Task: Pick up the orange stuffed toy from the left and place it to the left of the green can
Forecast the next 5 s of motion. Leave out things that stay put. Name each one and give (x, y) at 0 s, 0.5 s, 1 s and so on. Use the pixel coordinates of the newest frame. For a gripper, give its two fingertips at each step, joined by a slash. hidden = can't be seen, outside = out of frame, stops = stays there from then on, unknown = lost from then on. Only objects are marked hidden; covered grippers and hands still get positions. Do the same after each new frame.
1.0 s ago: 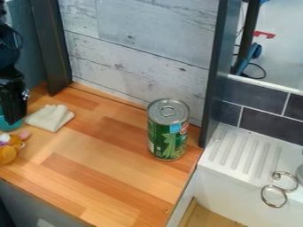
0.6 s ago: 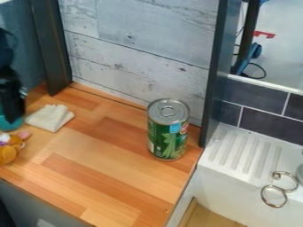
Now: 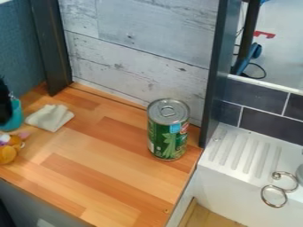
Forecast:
orange stuffed toy: (9, 146) (9, 146) (8, 148) (5, 149) (1, 145) (26, 99) (54, 112) (78, 124) (87, 130) (95, 134) (99, 136)
black robot gripper: (2, 126)/(0, 118) (10, 136)/(0, 127) (17, 148)/(0, 138) (15, 156)/(0, 145) (7, 155)/(0, 146) (40, 108)/(22, 100) (62, 124)/(46, 114) (82, 137)/(68, 127) (93, 142)/(77, 131) (100, 142)/(81, 132) (95, 124)/(66, 116)

